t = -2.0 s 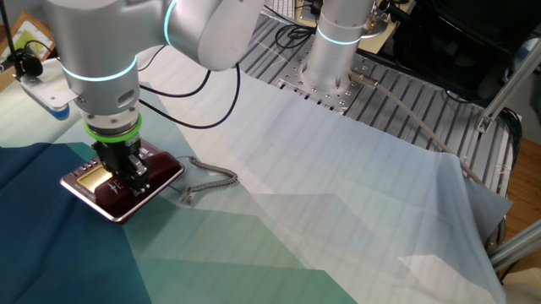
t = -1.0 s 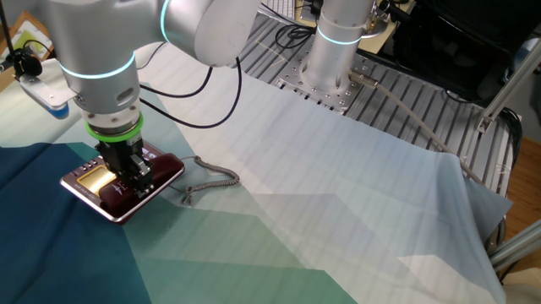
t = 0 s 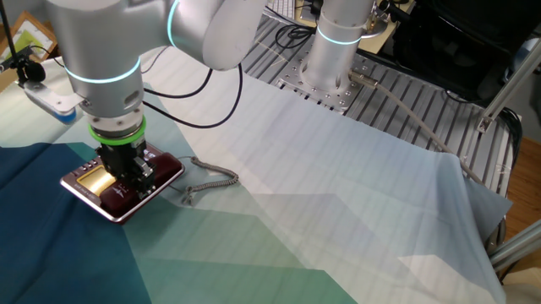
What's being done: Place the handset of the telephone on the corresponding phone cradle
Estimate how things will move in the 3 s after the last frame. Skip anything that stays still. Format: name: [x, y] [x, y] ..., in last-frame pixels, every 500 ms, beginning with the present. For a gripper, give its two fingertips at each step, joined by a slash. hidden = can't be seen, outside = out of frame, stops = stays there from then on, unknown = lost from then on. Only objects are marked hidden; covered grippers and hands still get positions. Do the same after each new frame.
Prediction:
black robot gripper: [149, 192]/[134, 180] [149, 192]/[134, 180] [151, 193]/[137, 181] [150, 194]/[135, 181] [153, 196]/[130, 178] [156, 191]/[132, 173] [159, 172]/[135, 154]

